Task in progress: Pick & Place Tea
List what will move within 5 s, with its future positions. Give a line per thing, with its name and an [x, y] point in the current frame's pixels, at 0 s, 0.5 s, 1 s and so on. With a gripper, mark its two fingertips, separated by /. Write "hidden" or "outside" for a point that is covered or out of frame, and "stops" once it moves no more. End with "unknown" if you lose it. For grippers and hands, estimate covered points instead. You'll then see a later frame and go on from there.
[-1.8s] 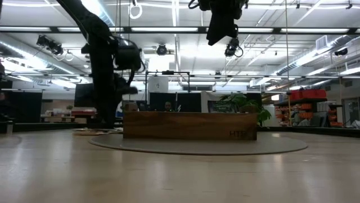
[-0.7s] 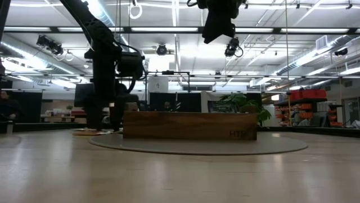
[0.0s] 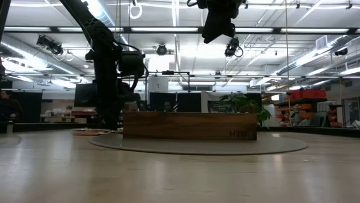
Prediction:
dark floral tea packet: [105, 132] [105, 132] [105, 132] [104, 132] [102, 119] [126, 65] hidden hidden hidden hidden hidden
robot's left gripper: [110, 131]/[110, 131] [103, 121]/[111, 120] [101, 122]/[110, 124] [97, 134]/[104, 136] [104, 121]/[105, 121] [136, 62]/[136, 62] [147, 8]/[147, 7] outside outside outside outside
robot's right gripper: [204, 38]/[206, 43] [203, 37]/[205, 43] [201, 36]/[203, 41] [199, 35]/[201, 41] [199, 35]/[201, 41] [190, 30]/[193, 36] outside outside outside outside outside

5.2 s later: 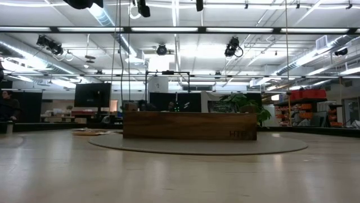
robot's left gripper: outside outside outside outside outside outside outside outside outside [175, 2]/outside [176, 8]/outside

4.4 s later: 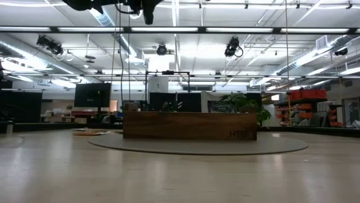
robot's left gripper: outside [176, 11]/outside outside outside outside outside outside outside outside stops

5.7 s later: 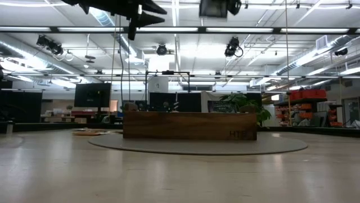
dark floral tea packet: [214, 5] [221, 64] [224, 87] [224, 91] [224, 96] [224, 104] [225, 110] [223, 118] stops
robot's left gripper: [165, 21]/[167, 15] [163, 27]/[166, 21] [163, 28]/[165, 22] [162, 28]/[165, 23] [162, 29]/[165, 23] [163, 28]/[165, 23] [163, 28]/[165, 23] [162, 32]/[164, 26] [153, 68]/[162, 58] [148, 102]/[158, 100] [144, 125]/[151, 126]
robot's right gripper: [213, 2]/[213, 2] [219, 62]/[219, 62] [221, 80]/[221, 80] [221, 83]/[221, 83] [221, 86]/[221, 87] [221, 98]/[221, 98] [223, 100]/[222, 101] [220, 89]/[218, 92] [198, 39]/[199, 46] [193, 10]/[194, 19] [193, 10]/[195, 20]

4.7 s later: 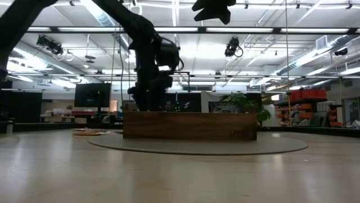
dark floral tea packet: hidden hidden hidden hidden [154, 102] [168, 54] [179, 22] [184, 18] [186, 19] [196, 25] [218, 59]
robot's left gripper: [145, 116]/[154, 116] [145, 128]/[151, 130] [146, 132]/[150, 133] [148, 130]/[149, 130] [156, 94]/[156, 94] [167, 30]/[167, 30] [177, 12]/[177, 12] [180, 9]/[180, 8] [180, 10]/[180, 9] [182, 24]/[182, 8] [179, 48]/[184, 35]
robot's right gripper: [193, 11]/[195, 20] [193, 10]/[195, 20] [192, 10]/[195, 20] [192, 10]/[195, 20] [193, 7]/[194, 18] [192, 4]/[191, 12] [192, 0]/[188, 11] [192, 3]/[189, 10] [192, 5]/[192, 5] [200, 11]/[200, 11] [223, 53]/[223, 53]

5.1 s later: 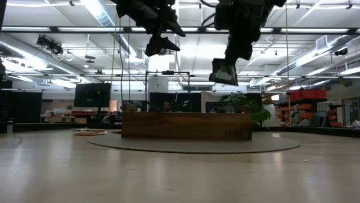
dark floral tea packet: [224, 72] [223, 91] [222, 101] [222, 108] [220, 118] stops
robot's left gripper: [179, 50]/[183, 36] [178, 51]/[183, 38] [176, 52]/[181, 39] [176, 53]/[180, 40] [176, 53]/[180, 40] [176, 53]/[180, 40] [170, 56]/[175, 44] [170, 55]/[175, 42] [171, 50]/[175, 35] [169, 36]/[172, 21] [168, 34]/[171, 18]
robot's right gripper: [226, 64]/[226, 64] [224, 81]/[224, 81] [223, 90]/[223, 90] [223, 98]/[223, 98] [224, 96]/[225, 99] [210, 65]/[210, 67] [208, 69]/[206, 68] [215, 107]/[210, 106] [217, 117]/[213, 117] [212, 125]/[208, 125] [212, 131]/[209, 130]

